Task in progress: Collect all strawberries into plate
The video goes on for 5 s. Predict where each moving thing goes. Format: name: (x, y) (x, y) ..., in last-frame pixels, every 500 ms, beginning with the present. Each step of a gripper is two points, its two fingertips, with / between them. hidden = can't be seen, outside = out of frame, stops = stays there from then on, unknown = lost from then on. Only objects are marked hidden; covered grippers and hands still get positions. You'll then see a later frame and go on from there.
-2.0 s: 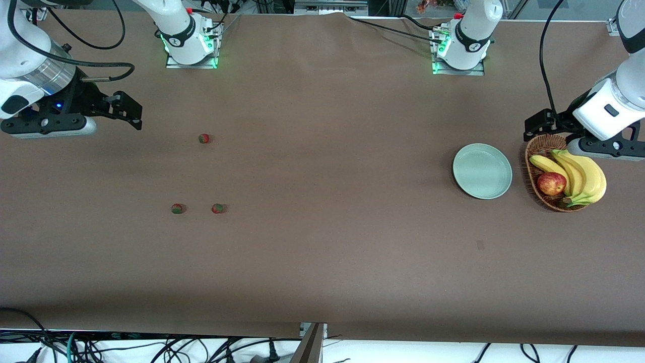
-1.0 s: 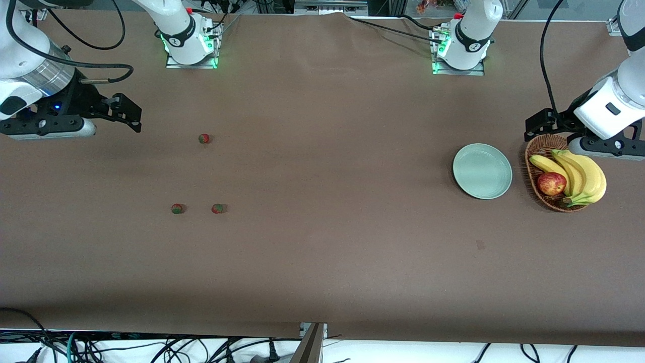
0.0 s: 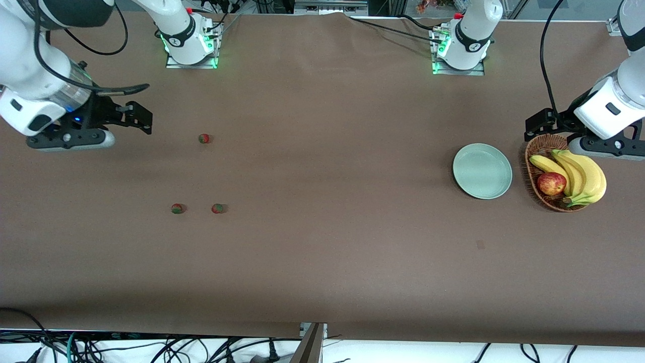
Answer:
robot's left gripper: (526, 138)/(566, 141) (526, 138)/(566, 141) (526, 138)/(566, 141) (526, 138)/(566, 141) (526, 138)/(566, 141) (526, 138)/(566, 141) (526, 139)/(564, 143) (518, 149)/(555, 152) (497, 154)/(531, 157) (486, 155)/(518, 159) (483, 157)/(514, 160)
robot's right gripper: (110, 134)/(149, 132) (151, 142)/(184, 139) (178, 143)/(205, 141) (187, 138)/(211, 137) (194, 142)/(211, 141) (197, 142)/(208, 142) (198, 144)/(207, 144) (228, 166)/(238, 165) (291, 179)/(300, 180) (356, 176)/(365, 179) (367, 169)/(382, 174)

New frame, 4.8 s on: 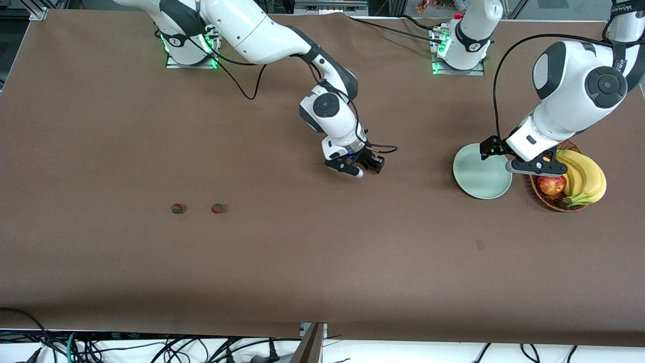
robot's left gripper: (483, 157)/(515, 160) (483, 157)/(514, 160) (452, 160)/(483, 161) (401, 179)/(431, 179) (380, 204)/(407, 202) (376, 213)/(402, 210) (376, 214)/(400, 211) (380, 213)/(394, 211) (385, 215)/(396, 213) (431, 194)/(443, 193) (482, 173)/(494, 174)
robot's right gripper: (368, 169)/(378, 172) (354, 175)/(372, 182) (291, 194)/(312, 198) (236, 214)/(259, 213) (207, 217)/(230, 213) (207, 210)/(228, 207) (211, 206)/(225, 204) (211, 207)/(221, 206) (217, 207)/(226, 206) (248, 201)/(258, 201) (309, 181)/(318, 183)

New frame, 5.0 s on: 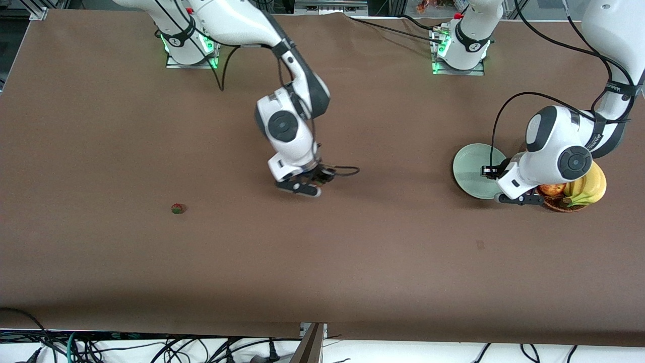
red strawberry: hidden (355, 173) (366, 177) (383, 180) hidden hidden hidden hidden hidden hidden hidden
robot's left gripper: (483, 173)/(494, 174) (481, 171)/(494, 172) (476, 173)/(503, 175) (468, 175)/(497, 176) (412, 175)/(440, 173) (376, 181)/(402, 180) (374, 183)/(400, 183) (370, 179)/(395, 180) (377, 181)/(387, 181) (388, 183)/(398, 183) (449, 181)/(460, 180)
robot's right gripper: (312, 180)/(322, 182) (355, 169)/(363, 172) (361, 167)/(373, 171) (333, 174)/(350, 179) (266, 188)/(287, 189) (200, 202)/(221, 197) (170, 208)/(186, 202) (163, 213)/(179, 207) (168, 214)/(183, 208) (169, 213)/(184, 207) (173, 212)/(181, 209)

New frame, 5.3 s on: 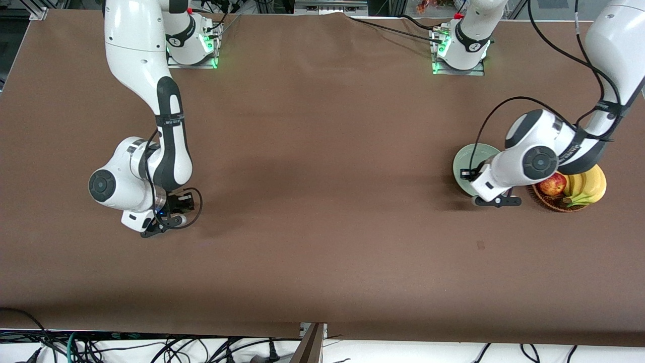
robot's left gripper: (467, 176)/(477, 176) (480, 172)/(490, 172) (470, 171)/(491, 173) (474, 175)/(501, 178) (479, 180)/(508, 181) (468, 181)/(496, 182) (437, 178)/(466, 178) (380, 167)/(407, 164) (372, 175)/(397, 171) (369, 179)/(393, 174) (373, 178)/(387, 175)
robot's right gripper: (183, 210)/(191, 207) (228, 207)/(237, 207) (298, 194)/(306, 197) (343, 182)/(351, 184) (362, 173)/(376, 178) (335, 179)/(357, 189) (287, 173)/(314, 185) (246, 164)/(277, 173) (187, 148)/(221, 154) (153, 144)/(187, 146) (127, 135)/(162, 135)

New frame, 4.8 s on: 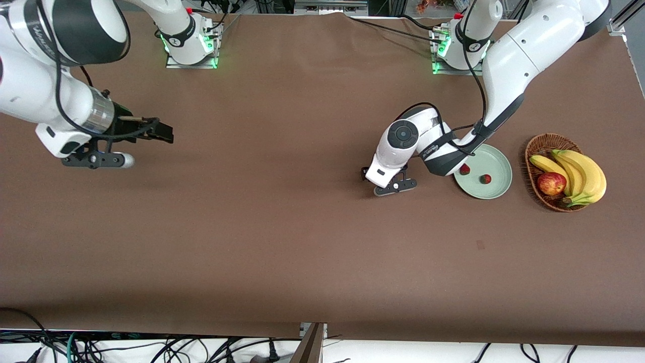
robot's left gripper: (369, 179)/(391, 174) (376, 178)/(384, 176) (392, 180)/(400, 177) (467, 176)/(477, 175) (478, 167)/(487, 167) (470, 169)/(496, 170) (513, 172)/(545, 174) (531, 164)/(566, 168) (543, 154)/(580, 159) (540, 141)/(581, 146) (532, 130)/(572, 135)
robot's right gripper: (137, 140)/(171, 141) (121, 128)/(156, 126) (117, 121)/(154, 119) (115, 126)/(151, 122) (112, 126)/(148, 123) (106, 130)/(144, 127) (101, 130)/(139, 128) (90, 130)/(130, 128) (86, 131)/(128, 129) (102, 125)/(141, 122) (104, 124)/(142, 120)

